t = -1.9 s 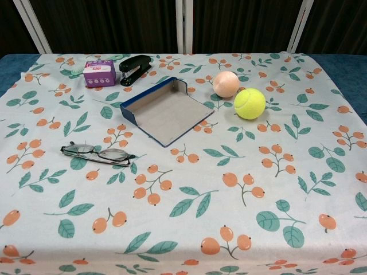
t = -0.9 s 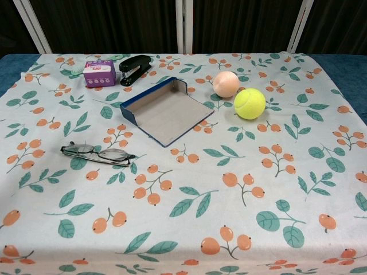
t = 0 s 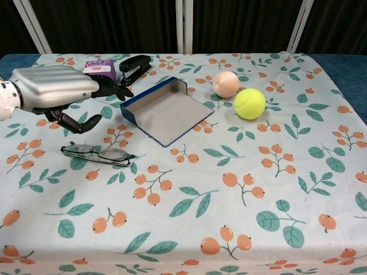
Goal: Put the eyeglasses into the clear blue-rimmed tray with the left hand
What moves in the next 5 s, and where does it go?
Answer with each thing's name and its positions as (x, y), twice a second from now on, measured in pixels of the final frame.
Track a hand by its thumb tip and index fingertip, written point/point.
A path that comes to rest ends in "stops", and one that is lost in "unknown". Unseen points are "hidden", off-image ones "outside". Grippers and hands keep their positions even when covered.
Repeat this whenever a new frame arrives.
thin-framed eyeglasses: (96, 154) (96, 154) (96, 154) (95, 154) (94, 155) (94, 155) (94, 155) (94, 155) (90, 157) (75, 160) (67, 168)
blue glasses case with beige lining: (165, 111) (165, 111) (150, 116) (126, 113) (112, 112) stops
left robot hand: (100, 116)/(124, 100) (112, 123)/(134, 109) (94, 123)/(111, 115) (73, 112)/(90, 104) (63, 119)/(86, 95) (66, 158)/(105, 114) (72, 169)/(105, 136) (78, 162)/(98, 144) (73, 162)/(88, 150) (64, 161)/(67, 157) (59, 168)/(59, 166)

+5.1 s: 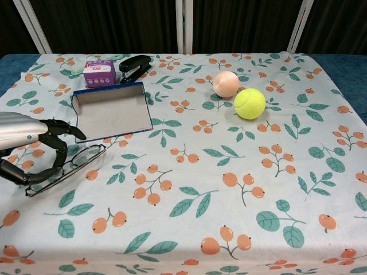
thin-framed eyeglasses: (67, 170) (71, 178) (73, 181) (76, 182) (91, 183) (113, 182) (118, 183) stops
left robot hand: (58, 170)/(58, 168) (52, 162)/(61, 158) (37, 163)/(53, 170) (32, 179)/(49, 194) (54, 197)/(72, 204) (79, 194)/(101, 192) (96, 190)/(119, 187) (106, 186)/(130, 179) (108, 183)/(130, 168) (118, 176)/(134, 164) (119, 177)/(123, 174)

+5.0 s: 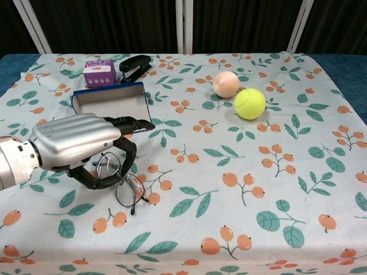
thin-framed eyeglasses: (120, 182) (119, 170) (115, 143) (108, 123) (108, 112) (107, 103) (108, 100) (108, 101) (108, 101) (108, 100) (107, 96)
left robot hand: (119, 177)/(123, 174) (117, 164)/(118, 161) (112, 139)/(112, 136) (107, 120)/(107, 117) (108, 110)/(107, 107) (107, 100)/(106, 97) (104, 99)/(106, 96) (110, 98)/(119, 79) (120, 131)/(128, 103) (118, 140)/(125, 112) (112, 132)/(118, 113)

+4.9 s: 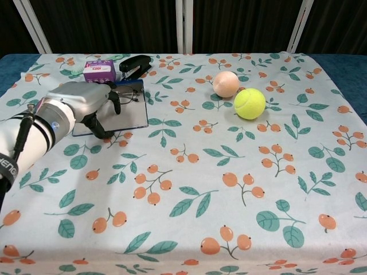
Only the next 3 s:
thin-framed eyeglasses: (107, 97) (107, 93) (107, 96) (97, 112) (74, 124) stops
blue glasses case with beige lining: (110, 108) (108, 99) (106, 100) (95, 113) (71, 122) stops
left robot hand: (113, 134)/(119, 113) (104, 120)/(110, 108) (102, 110)/(106, 100) (81, 115)/(84, 107) (59, 114)/(64, 105) (60, 110)/(67, 102) (70, 107)/(82, 90)

